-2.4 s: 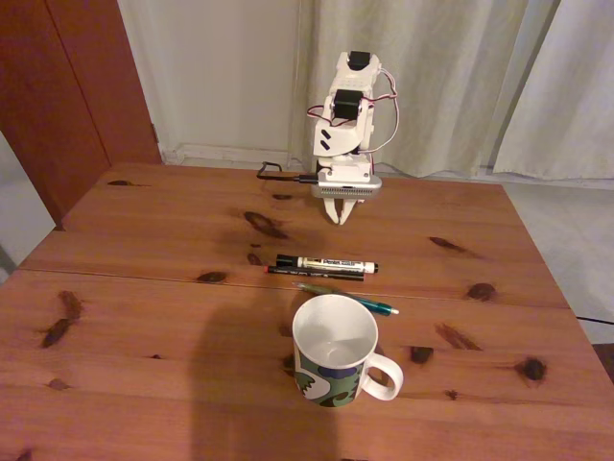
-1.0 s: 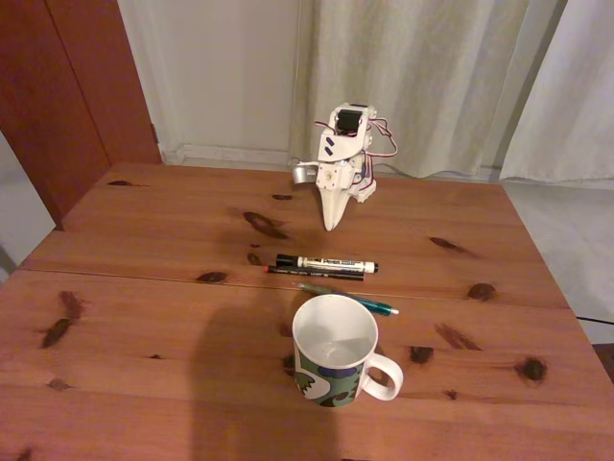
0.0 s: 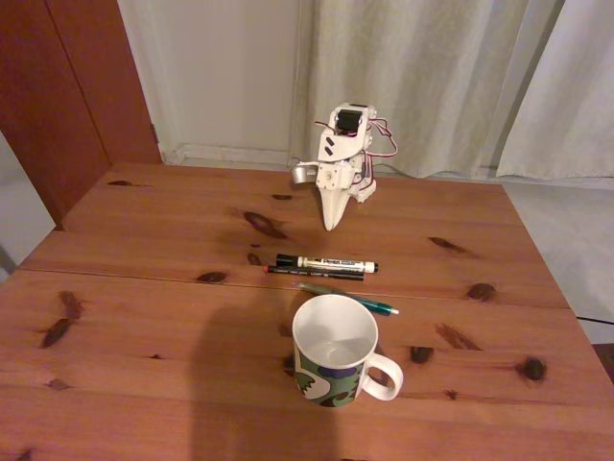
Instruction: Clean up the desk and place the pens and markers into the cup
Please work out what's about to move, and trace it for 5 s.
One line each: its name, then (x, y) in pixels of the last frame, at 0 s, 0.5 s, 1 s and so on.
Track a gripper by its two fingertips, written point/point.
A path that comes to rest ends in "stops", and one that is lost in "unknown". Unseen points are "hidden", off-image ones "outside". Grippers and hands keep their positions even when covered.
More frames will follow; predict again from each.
gripper: (332, 229)/(332, 229) (330, 232)/(330, 232) (338, 224)/(338, 224) (346, 249)/(346, 249) (344, 268)/(344, 268) (346, 269)/(344, 263) (345, 268)/(343, 262) (344, 269)/(342, 262) (344, 275)/(342, 268) stops

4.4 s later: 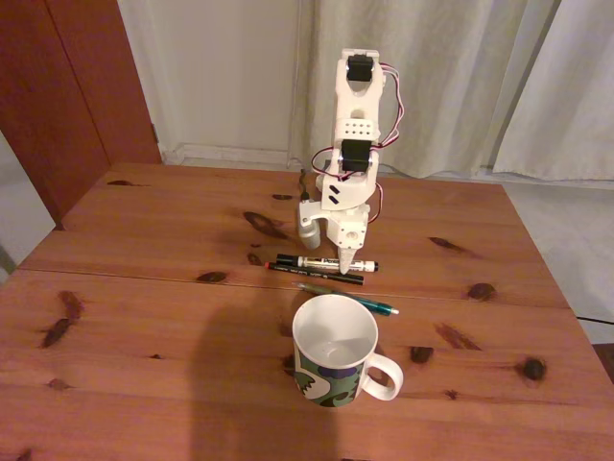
white marker with black cap: (327, 263) (326, 268) (328, 254) (329, 240) (334, 204) (336, 172) (343, 198) (374, 228) (404, 258) (397, 286) (387, 303)
gripper: (344, 275)/(341, 268) (344, 275)/(343, 271) (352, 272)/(351, 269) (359, 255)/(358, 254) (361, 198)/(360, 201) (358, 162)/(360, 168) (334, 190)/(340, 196) (423, 195)/(427, 200) (415, 258)/(419, 260) (408, 296)/(412, 297) (399, 304)/(403, 304)

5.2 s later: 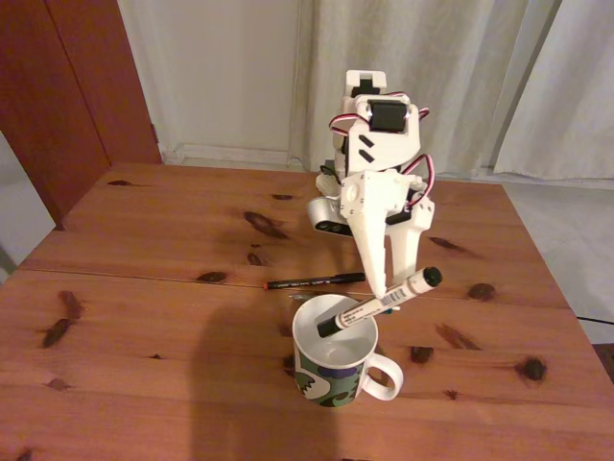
white marker with black cap: (380, 303) (358, 338) (353, 345) stops
black pen with red ends: (315, 281) (315, 281) (315, 281) (315, 281) (315, 281) (315, 281) (315, 281) (315, 281) (313, 271) stops
gripper: (389, 304)/(395, 305) (375, 306)/(383, 307) (372, 271)/(376, 272) (375, 269)/(373, 267) (356, 282)/(352, 279) (338, 295)/(334, 291) (329, 293)/(325, 288) (325, 291)/(321, 286) (322, 289)/(317, 284) (323, 280)/(318, 275) (325, 266)/(320, 260)

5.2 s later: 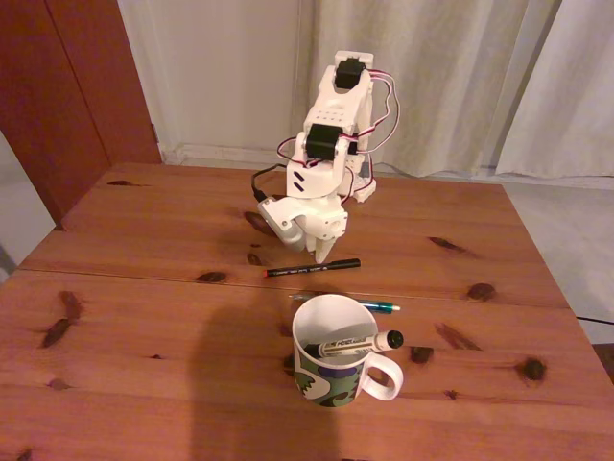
black pen with red ends: (313, 268) (313, 267) (313, 267) (313, 266) (307, 271) (307, 270) (307, 252) (308, 237) (326, 252) (356, 264) (369, 294)
gripper: (320, 264)/(315, 259) (321, 272)/(316, 266) (321, 272)/(317, 266) (322, 270)/(318, 265) (319, 274)/(318, 272) (317, 281)/(316, 280) (318, 270)/(318, 270) (311, 237)/(313, 238) (305, 269)/(309, 270) (360, 255)/(364, 257) (364, 310)/(368, 311)

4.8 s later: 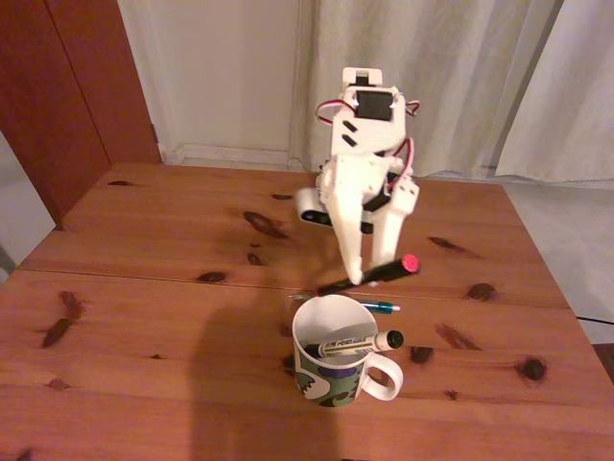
black pen with red ends: (369, 276) (367, 321) (345, 359) (350, 355) (355, 352) stops
gripper: (365, 289)/(368, 290) (365, 329)/(368, 329) (360, 338)/(372, 338) (349, 309)/(363, 312) (388, 264)/(392, 267) (385, 290)/(381, 288) (376, 318)/(370, 312) (372, 319)/(365, 312) (367, 312)/(359, 305) (360, 310)/(353, 302) (354, 311)/(348, 302)

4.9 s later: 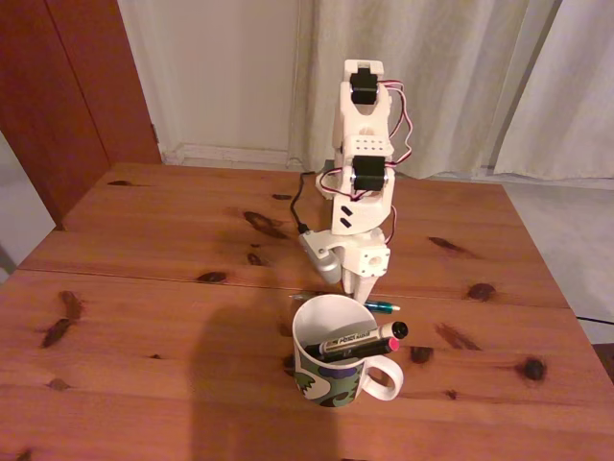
teal mechanical pencil: (345, 303) (345, 303) (347, 307) (349, 308) (352, 294) (352, 269) (343, 239) (335, 208) (350, 255) (390, 263) (395, 285)
gripper: (357, 309)/(350, 301) (353, 313)/(347, 304) (353, 312)/(352, 310) (356, 315)/(354, 313) (361, 301)/(359, 299) (369, 279)/(367, 278) (353, 248)/(353, 249) (330, 224)/(333, 226) (343, 268)/(347, 269) (386, 277)/(389, 279) (391, 298)/(393, 298)

